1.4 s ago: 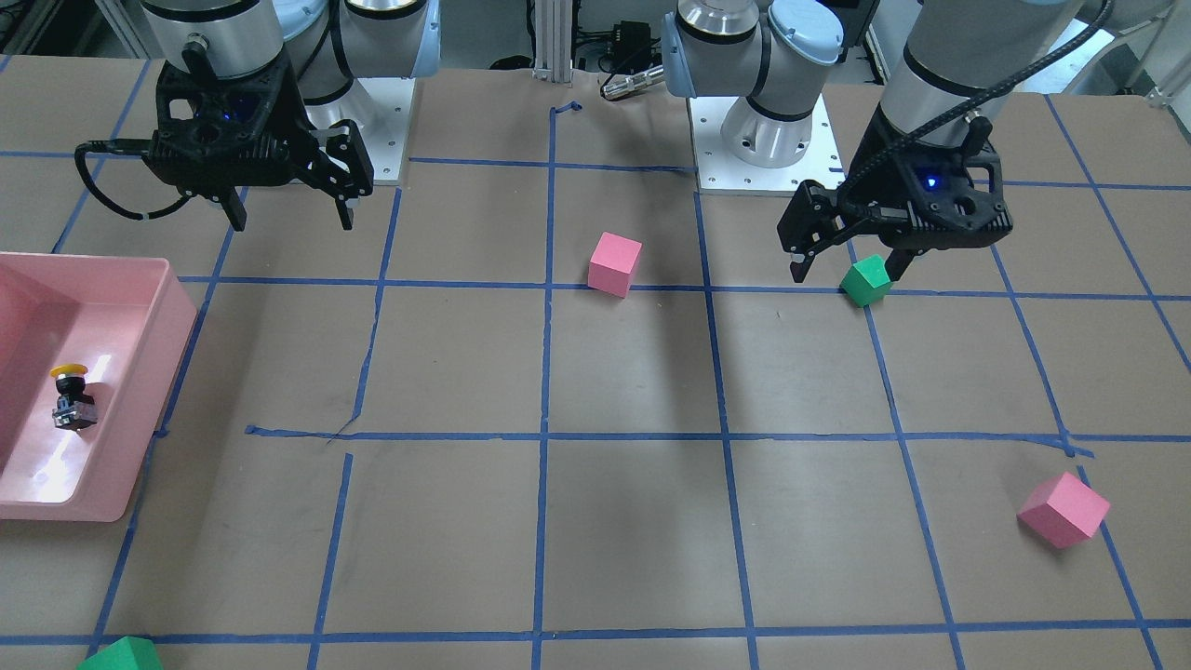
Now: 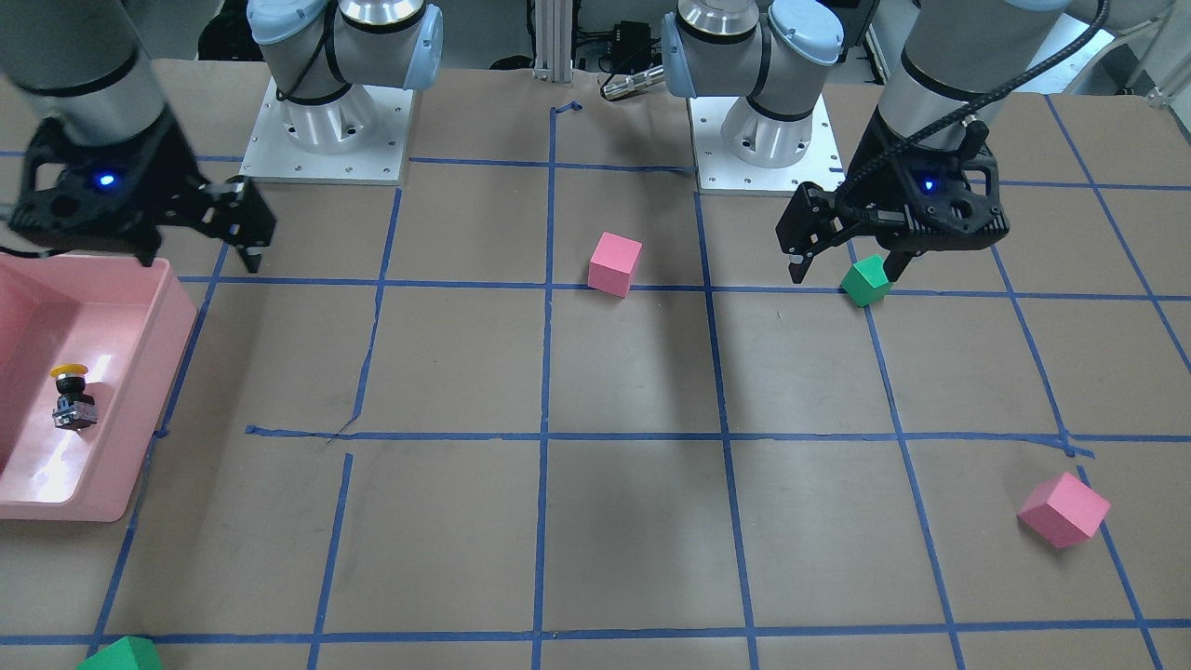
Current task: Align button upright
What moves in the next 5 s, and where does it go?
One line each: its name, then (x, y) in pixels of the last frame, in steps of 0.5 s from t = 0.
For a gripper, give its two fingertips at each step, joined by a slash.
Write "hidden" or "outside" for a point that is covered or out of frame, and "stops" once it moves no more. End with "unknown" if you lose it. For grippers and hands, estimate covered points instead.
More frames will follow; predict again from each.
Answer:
yellow-capped black push button: (73, 396) (73, 396) (73, 396) (73, 396) (73, 396) (73, 396) (73, 396) (73, 396) (73, 396) (67, 395) (34, 389)
robot's right gripper: (255, 265)/(158, 260) (104, 322)/(17, 311) (72, 372)/outside (85, 402)/(16, 397) (100, 405)/(34, 401) (112, 405)/(47, 400) (112, 407)/(46, 404) (108, 406)/(39, 410) (109, 405)/(39, 413) (100, 410)/(61, 414) (73, 408)/(47, 411)

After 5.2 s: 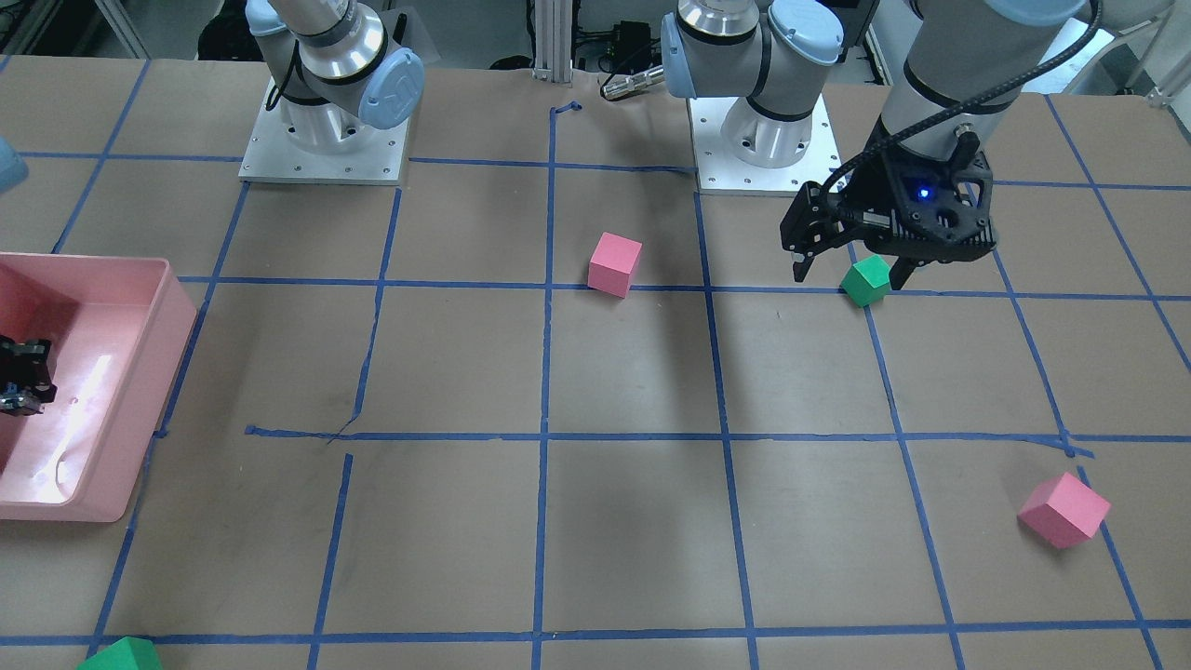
yellow-capped black push button: (19, 385) (68, 385) (184, 389) (426, 399) (529, 402) (569, 402) (575, 399) (569, 396) stops
robot's left gripper: (889, 282)/(801, 276) (887, 282)/(799, 276) (886, 283)/(798, 277) (886, 283)/(798, 277) (886, 283)/(798, 277) (886, 283)/(798, 277) (886, 283)/(798, 277) (885, 285)/(798, 279) (884, 286)/(797, 281) (883, 281)/(796, 276) (886, 325)/(801, 322)
robot's right gripper: (53, 399)/(25, 402) (35, 381)/(2, 384) (200, 395)/(166, 397) (453, 407)/(423, 408) (578, 415)/(552, 416) (588, 410)/(565, 412) (582, 405)/(559, 406) (582, 400)/(553, 401) (589, 390)/(522, 397) (465, 347)/(384, 354) (363, 242)/(261, 245)

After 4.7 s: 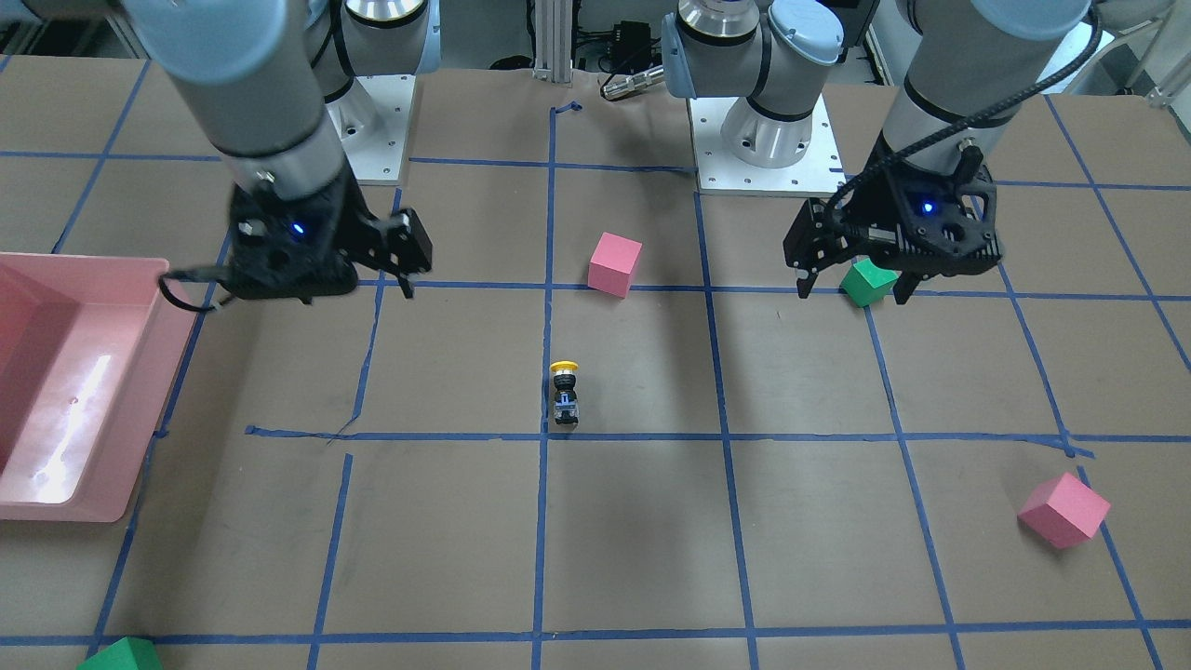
yellow-capped black push button: (564, 393) (564, 393) (564, 393) (564, 393) (564, 393) (564, 393) (566, 392) (570, 390) (563, 384) (549, 376) (536, 369)
robot's left gripper: (892, 296)/(804, 292) (865, 344)/(782, 340) (751, 375)/(673, 371) (671, 373)/(599, 370) (624, 372)/(561, 372) (604, 380)/(545, 382) (598, 388)/(541, 391) (590, 390)/(548, 393) (578, 390)/(556, 391) (570, 374)/(549, 379) (544, 361)/(527, 373)
robot's right gripper: (416, 302)/(326, 308) (346, 231)/(241, 232) (333, 241)/(224, 242) stops

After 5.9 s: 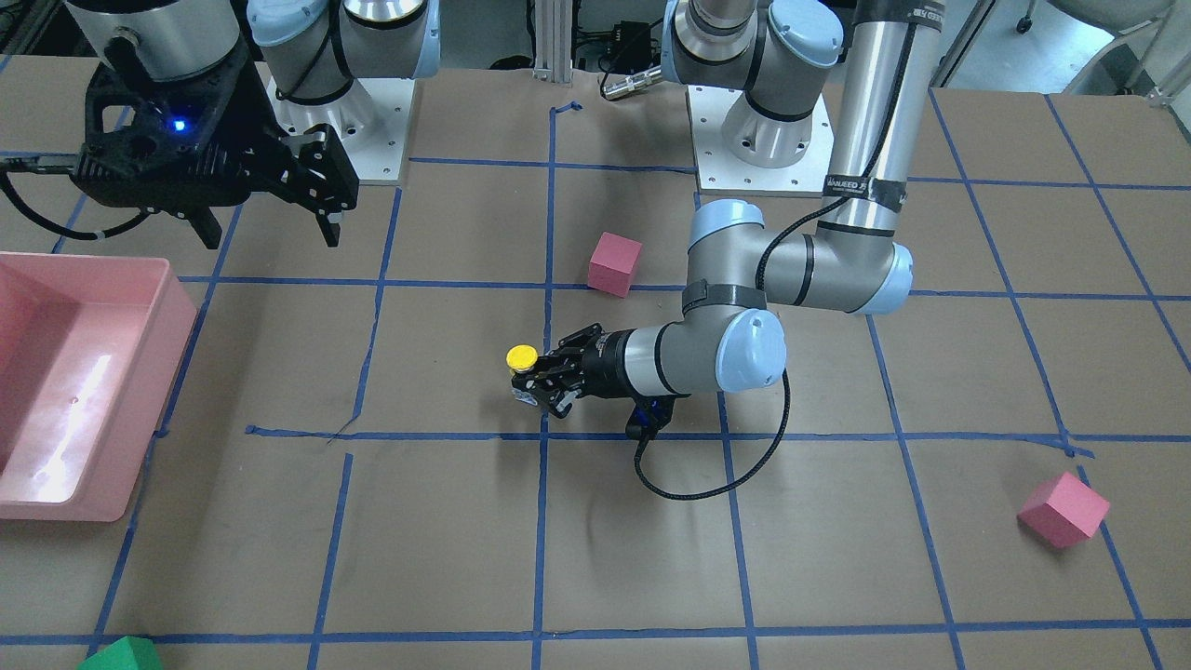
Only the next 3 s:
robot's left gripper: (531, 366)/(520, 382) (545, 379)/(536, 397) (573, 379)/(551, 433) (660, 394)/(620, 439) (823, 370)/(747, 392) (908, 313)/(821, 329) (903, 271)/(810, 275)

